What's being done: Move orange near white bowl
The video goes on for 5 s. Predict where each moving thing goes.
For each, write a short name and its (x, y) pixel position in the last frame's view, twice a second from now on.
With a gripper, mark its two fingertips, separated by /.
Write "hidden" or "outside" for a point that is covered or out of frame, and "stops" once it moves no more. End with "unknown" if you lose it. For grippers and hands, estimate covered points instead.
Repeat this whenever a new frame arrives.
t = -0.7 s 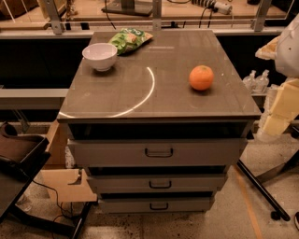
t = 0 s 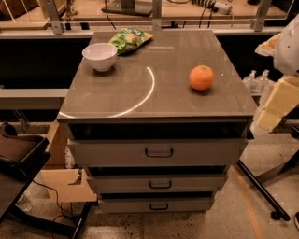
orange: (201, 78) (201, 78) (201, 78) (201, 78) (201, 78) (201, 78) (201, 78) (201, 78) (200, 78) (194, 79) (193, 79)
robot gripper: (256, 133)/(256, 51) (244, 119)/(263, 51) (230, 103)/(266, 46) (225, 93)/(267, 40) (213, 89)/(255, 42) (197, 89)/(238, 48) (186, 89)/(224, 54) (182, 88)/(215, 59) (178, 87)/(206, 64) (179, 83)/(189, 70) (179, 83)/(186, 70)

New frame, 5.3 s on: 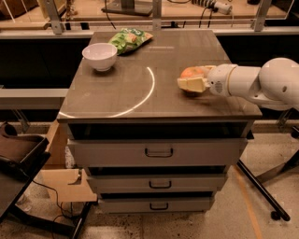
orange: (192, 79) (186, 73) (174, 61) (150, 58) (131, 63) (112, 69) (96, 77) (83, 83) (77, 84) stops
robot gripper: (178, 83)/(186, 70) (173, 77)/(180, 65) (159, 66)/(167, 53) (136, 63)/(144, 50) (117, 68)/(125, 55) (98, 74)/(106, 61) (82, 83)/(90, 69) (69, 90)/(78, 75) (64, 92)/(72, 77) stops

